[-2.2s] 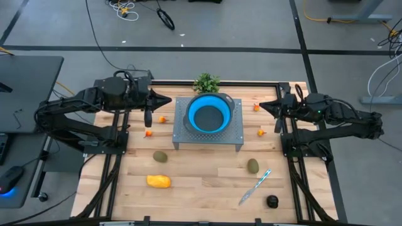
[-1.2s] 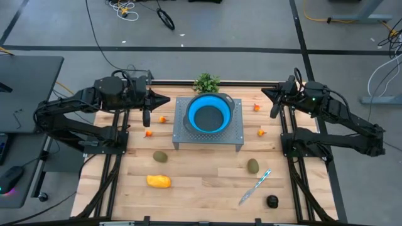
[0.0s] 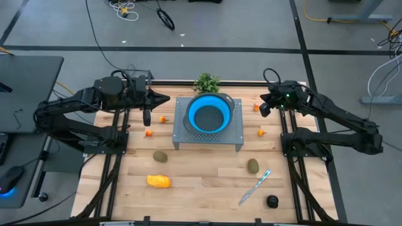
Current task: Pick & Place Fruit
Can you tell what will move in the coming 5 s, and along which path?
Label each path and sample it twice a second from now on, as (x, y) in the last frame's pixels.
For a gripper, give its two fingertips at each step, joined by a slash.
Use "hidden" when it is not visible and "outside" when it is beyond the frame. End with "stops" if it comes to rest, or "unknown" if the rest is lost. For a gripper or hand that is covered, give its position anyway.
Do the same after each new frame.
robot's right gripper: (260, 96)/(261, 96) (262, 94)/(262, 93) (264, 92)/(265, 91) (262, 102)/(264, 101) (260, 102)/(268, 100) (258, 105)/(267, 102) (255, 108)/(263, 106) (254, 103)/(262, 101) (253, 103)/(262, 101) (251, 107)/(260, 105) (251, 109)/(259, 107)

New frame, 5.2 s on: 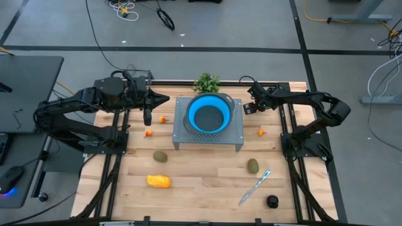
red-orange small pepper: hidden hidden hidden hidden hidden hidden (252, 95) (249, 93) (247, 83) (247, 82) (243, 90)
robot's right gripper: (252, 109)/(259, 107) (253, 109)/(258, 107) (253, 109)/(258, 108) (254, 104)/(259, 103) (255, 101)/(260, 99) (254, 98)/(259, 96) (249, 98)/(253, 95) (246, 95)/(250, 92) (244, 86)/(248, 83) (244, 84)/(247, 81) (240, 93)/(243, 88)

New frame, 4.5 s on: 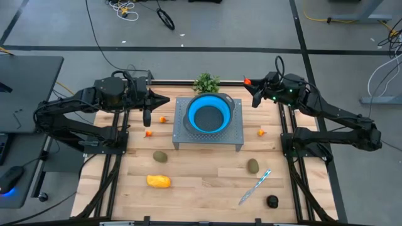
red-orange small pepper: (247, 82) (243, 90) (237, 94) (231, 96) (225, 98) (218, 102) (215, 105) (214, 106) (213, 111) (212, 117) (209, 120)
robot's right gripper: (244, 84)/(247, 81) (240, 93)/(243, 88) (237, 103)/(239, 98) (233, 97)/(234, 92) (223, 101)/(225, 95) (215, 105)/(217, 100) (212, 110)/(214, 104) stops

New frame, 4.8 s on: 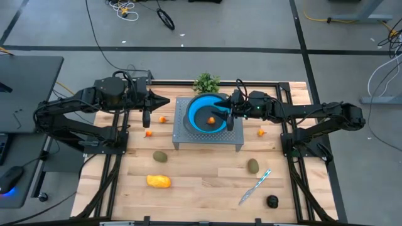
red-orange small pepper: (211, 121) (207, 119) (203, 117) stops
robot's left gripper: (170, 101)/(170, 101) (170, 101)/(170, 101) (170, 101)/(170, 101) (170, 101)/(170, 101) (170, 101)/(170, 101) (169, 100)/(169, 101) (169, 100)/(170, 101) (167, 100)/(167, 100) (164, 110)/(164, 110) (160, 115)/(160, 115) (158, 125)/(158, 125)
robot's right gripper: (212, 112)/(214, 104) (212, 110)/(213, 105) (212, 110)/(213, 106) (212, 109)/(213, 107) (215, 106)/(215, 106) (225, 107)/(225, 107) (238, 107)/(238, 107) (249, 101)/(249, 101) (249, 101)/(249, 101) (249, 99)/(249, 99) (250, 97)/(250, 97)

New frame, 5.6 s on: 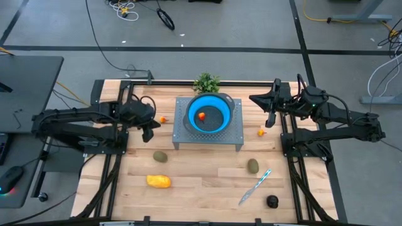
robot's left gripper: (160, 125)/(160, 125) (161, 117)/(161, 118) (160, 115)/(160, 116) (155, 110)/(160, 119) (153, 111)/(157, 122) (155, 112)/(158, 123) (161, 113)/(163, 124) (164, 113)/(165, 123) stops

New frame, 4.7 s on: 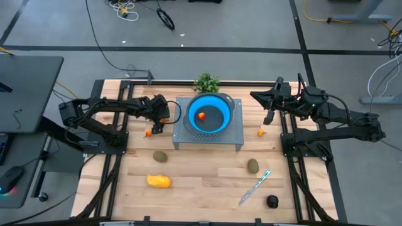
robot's left gripper: (163, 115)/(164, 125) (163, 116)/(164, 124) (163, 118)/(163, 123) (162, 118)/(163, 123) (160, 117)/(161, 122) (160, 119)/(161, 124) (158, 115)/(160, 119) (158, 119)/(160, 124) (160, 126)/(161, 130) (165, 123)/(166, 128) (168, 114)/(169, 120)

